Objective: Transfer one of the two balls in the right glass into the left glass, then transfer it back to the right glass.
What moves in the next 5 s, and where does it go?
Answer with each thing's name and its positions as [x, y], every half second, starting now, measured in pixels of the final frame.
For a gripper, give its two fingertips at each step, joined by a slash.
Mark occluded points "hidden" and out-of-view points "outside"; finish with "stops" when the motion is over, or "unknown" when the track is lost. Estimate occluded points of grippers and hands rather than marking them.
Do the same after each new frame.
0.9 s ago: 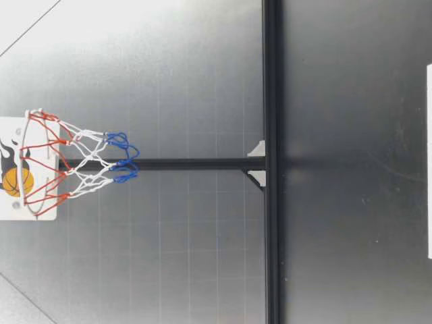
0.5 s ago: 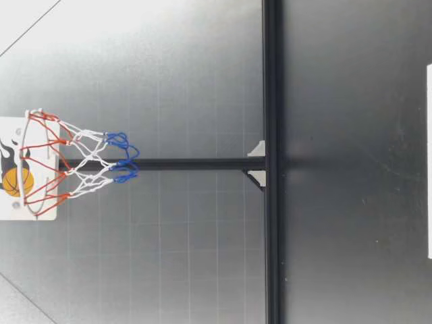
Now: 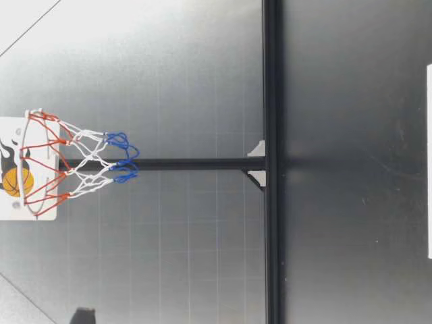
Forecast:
clear plastic glass: hidden [42, 15] [31, 80] [25, 130] [19, 149] [13, 160] [8, 169] [3, 177] [2, 179] [3, 177] [19, 137]
clear plastic glass: hidden [89, 309] [131, 281] [139, 227] [129, 210] [121, 202] [123, 192] [126, 182] [126, 182] [126, 182] [135, 219]
white ball: hidden [61, 17] [39, 89] [29, 141] hidden hidden hidden [2, 176] [1, 177] [1, 176] [28, 136]
white ball: hidden [132, 313] [175, 276] [183, 219] [174, 200] [167, 194] [170, 193] [172, 192] [172, 185] [173, 189] [180, 227]
left gripper: outside [1, 53]/[13, 57] [0, 130]/[13, 114] [3, 188]/[16, 163] [6, 205]/[20, 179] [10, 214]/[25, 187] [18, 222]/[33, 194] [27, 229]/[41, 201] [15, 229]/[30, 201] [17, 228]/[32, 201] [15, 195]/[31, 170]
right gripper: [71, 323]/[85, 308] [71, 298]/[86, 274] [121, 241]/[127, 226] [127, 174]/[134, 174] [115, 153]/[126, 157] [105, 143]/[119, 149] [108, 132]/[121, 140] [110, 120]/[123, 130] [110, 120]/[123, 130] [110, 120]/[123, 130] [121, 162]/[131, 163]

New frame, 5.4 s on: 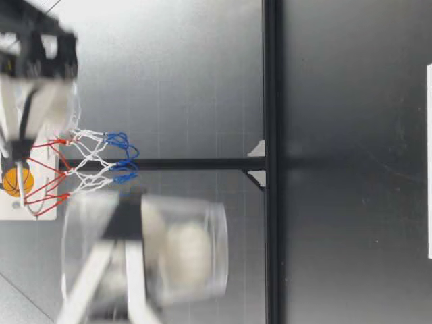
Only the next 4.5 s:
clear plastic glass: [32, 105] [54, 64] [78, 150] [88, 224] [98, 250] [105, 265] [105, 269] [105, 273] [109, 273] [113, 273]
clear plastic glass: [143, 248] [71, 315] [39, 312] [24, 300] hidden hidden hidden hidden [6, 282] [7, 278]
white ball: [49, 105] [85, 63] [118, 132] [130, 236] [140, 240] [150, 254] [152, 261] [154, 265] [158, 264] [164, 269]
white ball: [185, 257] hidden [41, 321] hidden hidden hidden hidden hidden [2, 277] [3, 273]
left gripper: [13, 169]/[30, 145] [27, 117]/[37, 98] [42, 213]/[57, 179] [34, 302]/[57, 253] [39, 323]/[64, 277] [51, 323]/[71, 294] [53, 323]/[74, 299] [57, 323]/[77, 304] [64, 323]/[82, 304] [71, 323]/[88, 304]
right gripper: [130, 196]/[137, 188] [62, 306]/[51, 283] [12, 296]/[3, 300] [3, 260]/[10, 263] outside outside outside outside outside outside

